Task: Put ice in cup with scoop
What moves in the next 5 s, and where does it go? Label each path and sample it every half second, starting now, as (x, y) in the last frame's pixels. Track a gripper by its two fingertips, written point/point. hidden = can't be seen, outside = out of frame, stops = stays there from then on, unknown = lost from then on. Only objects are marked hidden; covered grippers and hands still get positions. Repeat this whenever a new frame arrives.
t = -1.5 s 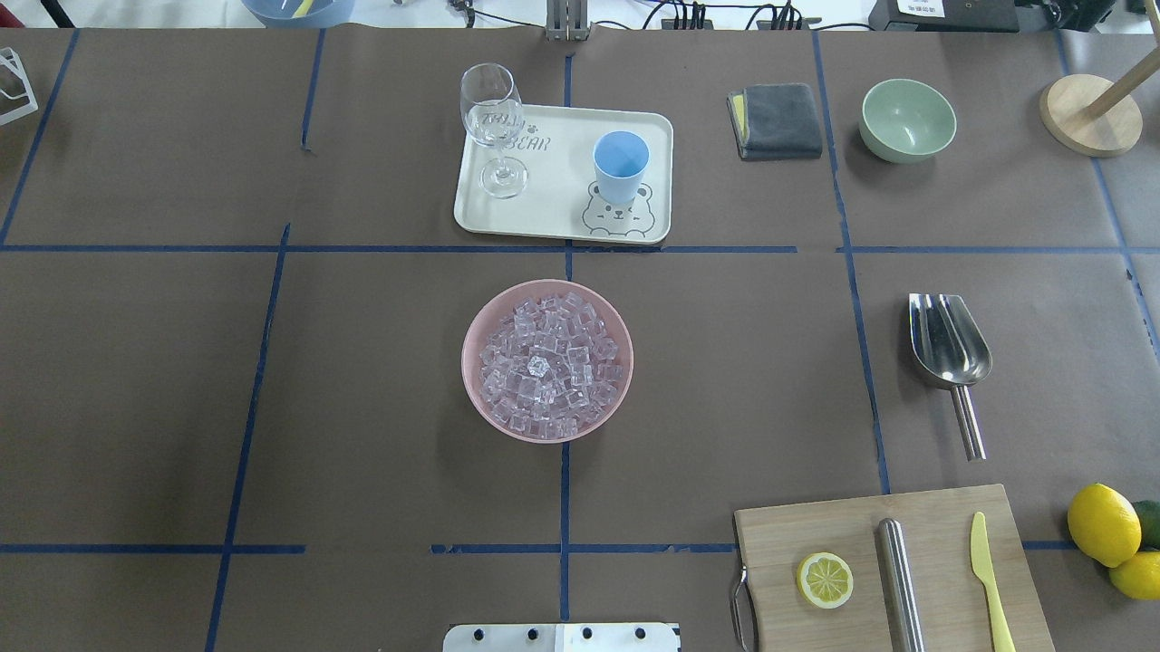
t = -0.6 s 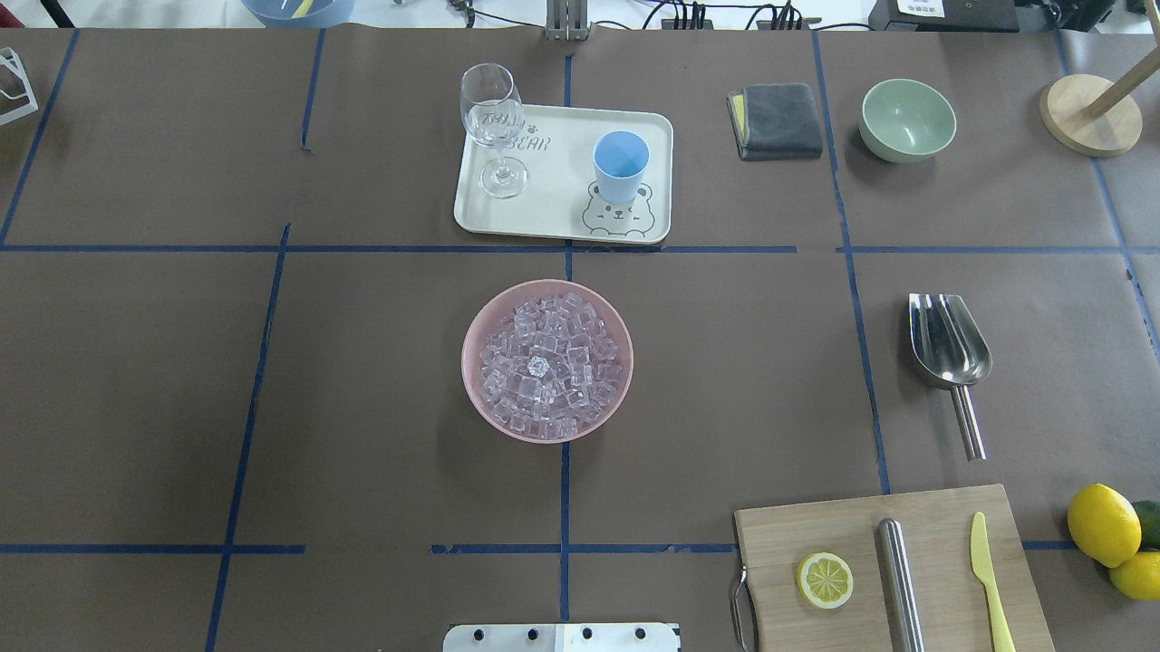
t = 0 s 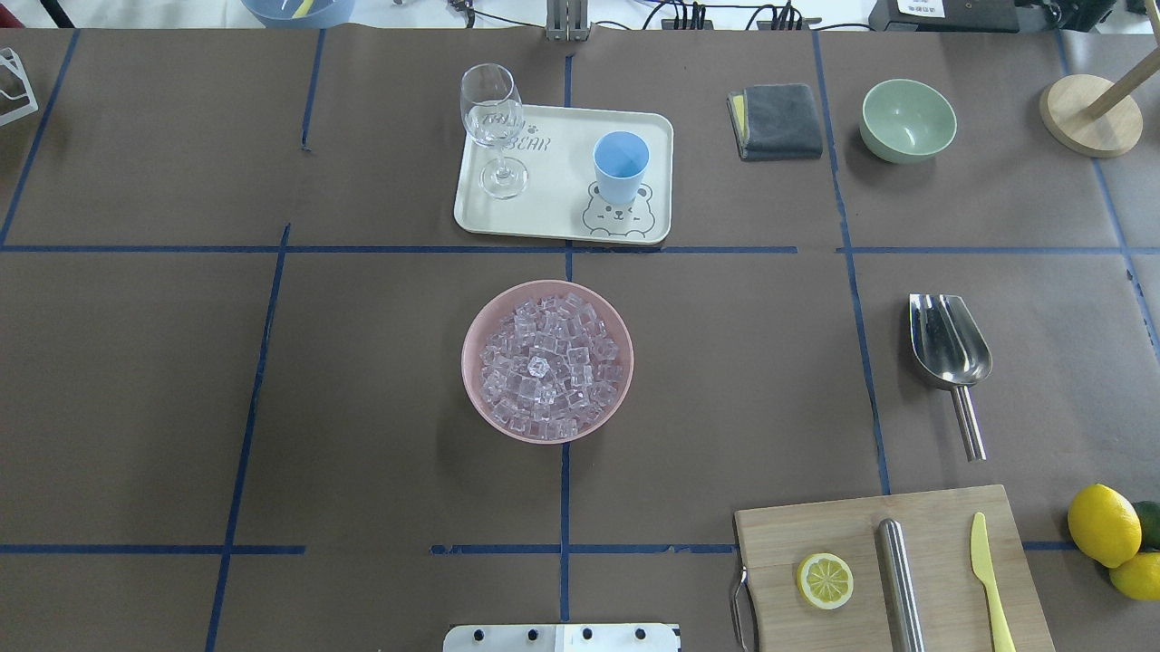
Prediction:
robot's left gripper: outside/(23, 152) (159, 150)/(192, 194) (251, 194)/(278, 241) (271, 212)/(295, 260) (336, 250)/(348, 305) (380, 279)/(384, 339) stops
robot's right gripper: outside (1141, 195)/outside (1008, 248)/(1076, 257) (986, 310)/(1056, 316) (953, 335)/(1023, 342) (932, 357)/(1003, 364) (923, 386)/(995, 389) (921, 404)/(987, 406) (927, 411)/(976, 413) (927, 418)/(975, 420) (948, 428)/(977, 429)

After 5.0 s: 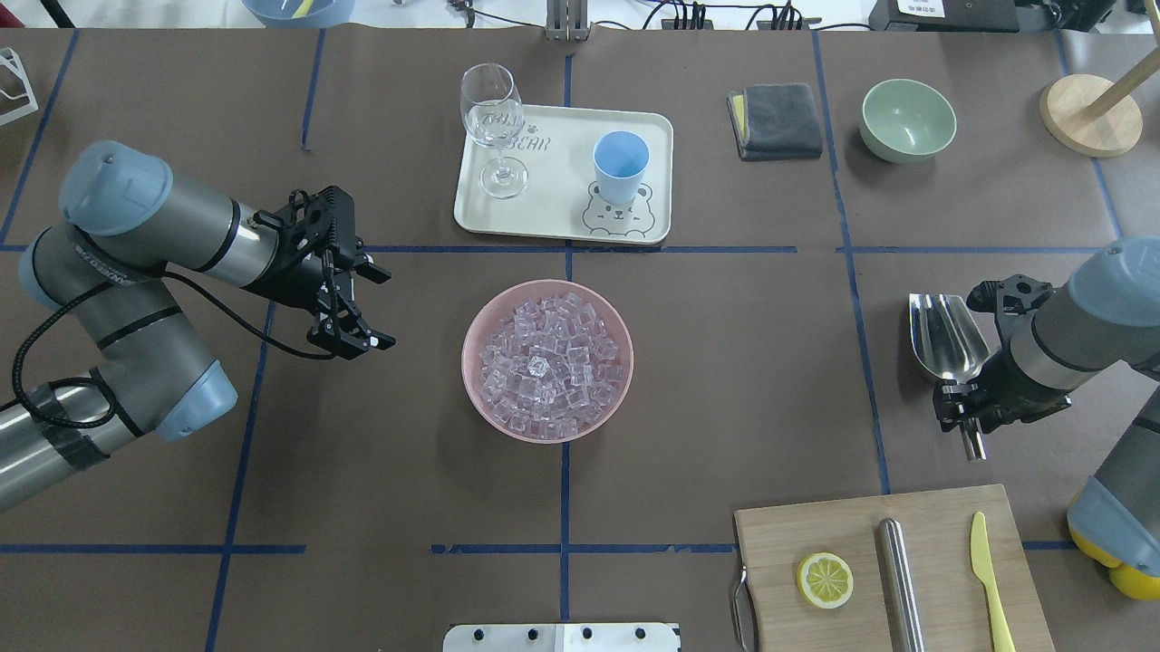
metal ice scoop: (952, 359) (952, 299) (953, 239) (939, 193) (907, 180) (852, 177) (776, 225) (731, 283) (712, 304) (693, 300) (680, 296)
robot's left gripper: (386, 282)/(389, 342) (387, 281)/(391, 341) (388, 280)/(392, 341) (388, 280)/(392, 340) (388, 280)/(391, 341) (390, 280)/(393, 340) (391, 279)/(394, 340) (394, 276)/(397, 338) (441, 315)/(445, 380) (462, 345)/(466, 410) (463, 351)/(467, 416)
robot's right gripper: (946, 427)/(978, 428) (953, 427)/(970, 427) (943, 341)/(960, 343) (940, 282)/(956, 277) (954, 266)/(967, 253) (931, 218)/(943, 200) (873, 259)/(878, 239) (831, 312)/(835, 293) (804, 328)/(806, 308) (791, 313)/(793, 293) (777, 305)/(778, 286)

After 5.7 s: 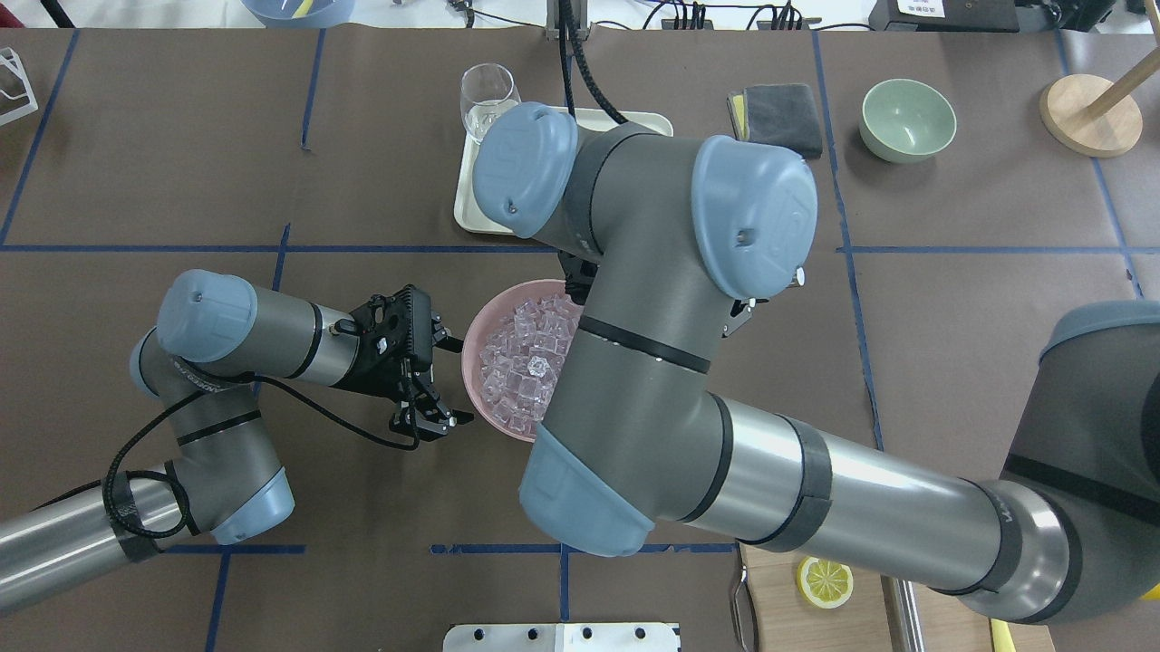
metal ice scoop: (667, 299) (657, 320) (641, 332) (629, 338) (621, 343) (616, 345) (611, 346) hidden (602, 351) stops
robot's right gripper: (759, 300)/(759, 280) (751, 323)/(749, 304) (733, 327)/(731, 307) (721, 328)/(718, 309) (713, 335)/(710, 316) (701, 337)/(698, 319) (696, 336)/(693, 319) (697, 335)/(693, 317) (700, 337)/(696, 319) (703, 344)/(701, 326) (695, 345)/(692, 328)

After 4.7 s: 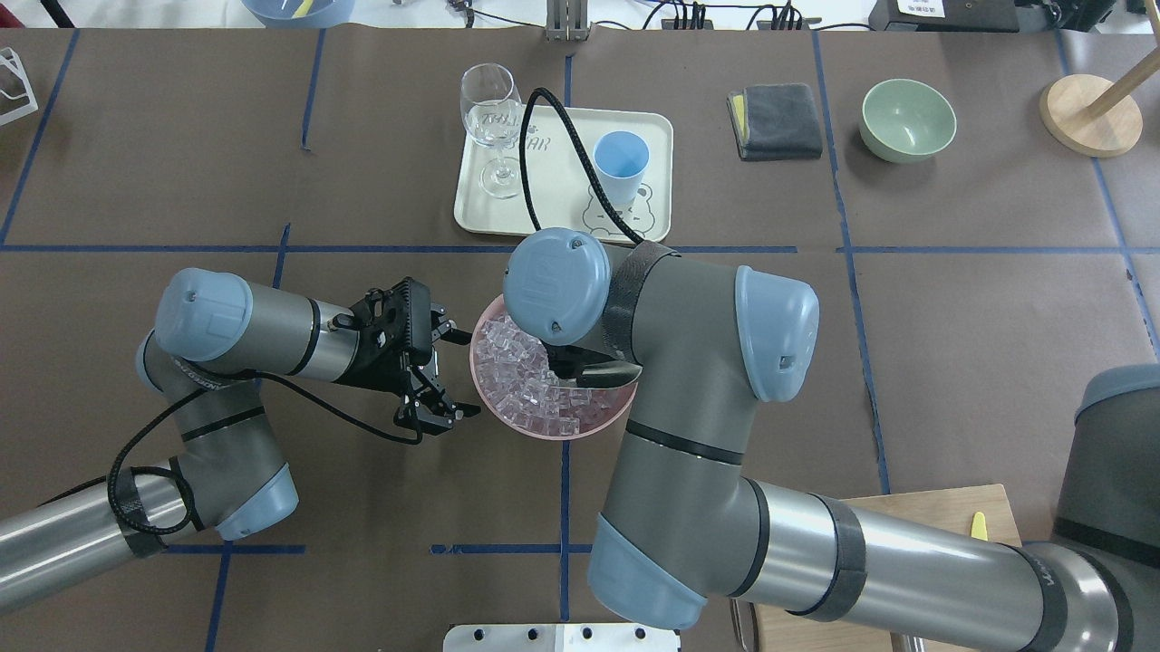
metal ice scoop: (605, 351) (604, 352) (602, 353) (602, 354) (599, 355) (597, 354) (599, 352) (593, 348) (591, 330) (611, 288) (638, 238)
robot's left gripper: (469, 343)/(474, 408) (467, 341)/(472, 406) (466, 339)/(471, 404) (466, 338)/(471, 404) (464, 336)/(469, 401) (463, 333)/(468, 398) (462, 332)/(468, 397) (462, 331)/(468, 396) (460, 330)/(466, 395) (436, 313)/(444, 376) (341, 231)/(361, 291)
robot's right gripper: (701, 344)/(698, 326) (691, 347)/(689, 329) (687, 348)/(685, 331) (683, 352)/(681, 335) (681, 356)/(679, 340) (678, 354)/(677, 338) (679, 357)/(677, 341) (671, 358)/(669, 342) (674, 349)/(672, 333) (686, 316)/(685, 300) (757, 239)/(759, 222)

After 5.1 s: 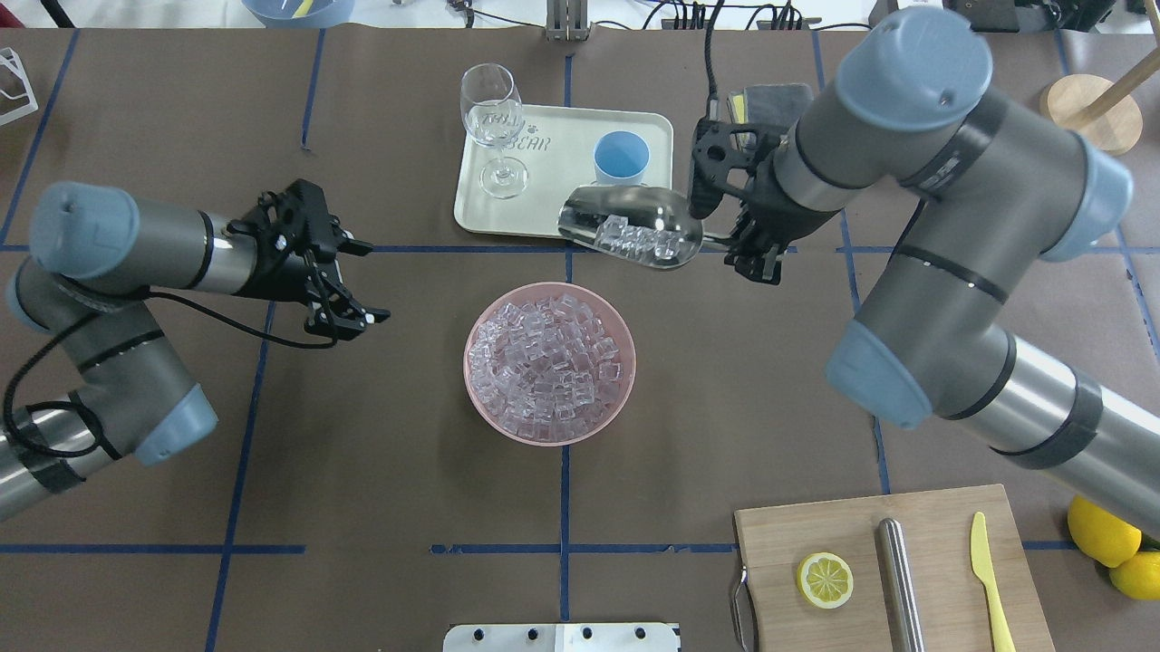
metal ice scoop: (643, 228) (722, 163) (714, 163) (699, 174) (683, 168) (682, 165) hidden hidden hidden hidden hidden
robot's left gripper: (316, 212)/(339, 271) (214, 159)/(251, 212) (122, 129)/(169, 180) outside/(38, 119) outside outside outside outside stops
robot's right gripper: (776, 225)/(779, 208) (801, 201)/(807, 186) (780, 210)/(787, 196) (764, 233)/(773, 220) (746, 224)/(758, 211) (750, 227)/(762, 215) (732, 217)/(744, 205) (736, 219)/(749, 208) (738, 220)/(750, 209) (738, 219)/(751, 207) (764, 196)/(778, 184)

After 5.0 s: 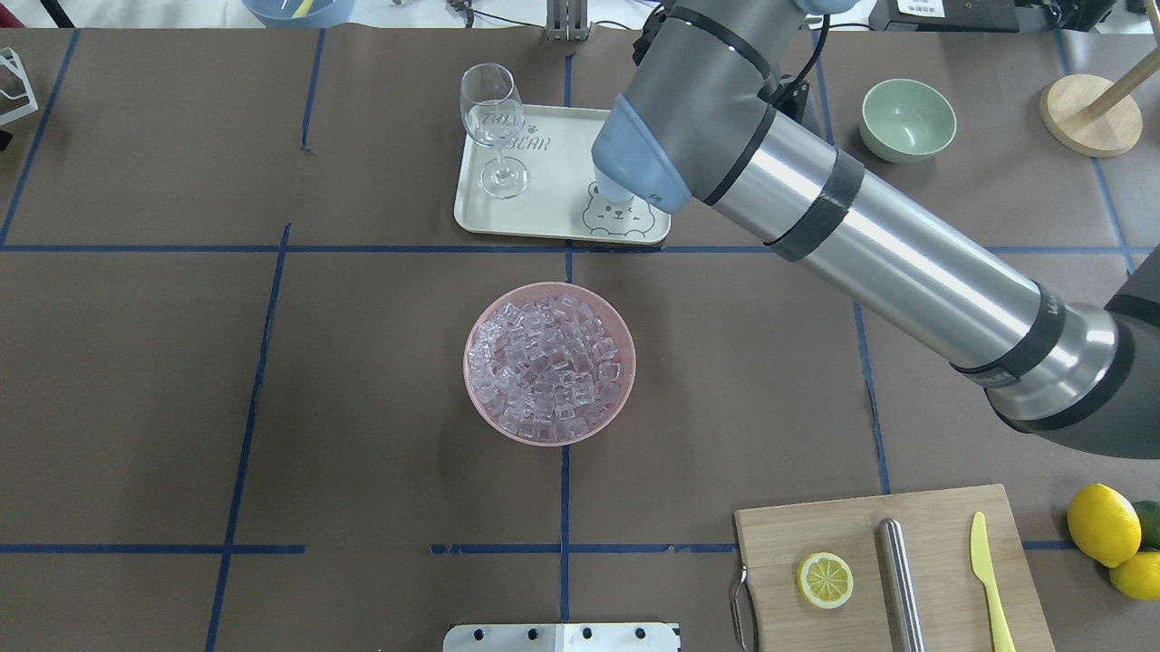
metal ice scoop: hidden hidden (924, 145) (1000, 226) (1022, 288) (1011, 332) (1003, 368) stops
robot's left gripper: outside/(0, 140) outside/(7, 144) outside outside outside outside outside outside outside outside outside
robot's right gripper: (759, 199)/(773, 187) (852, 180)/(868, 170) (986, 240)/(1004, 234) (1034, 315)/(1053, 312) (1015, 384)/(1033, 383) (1005, 423)/(1023, 422) (1015, 440)/(1033, 439) (1001, 438)/(1056, 436) (1033, 379)/(1110, 372) outside outside

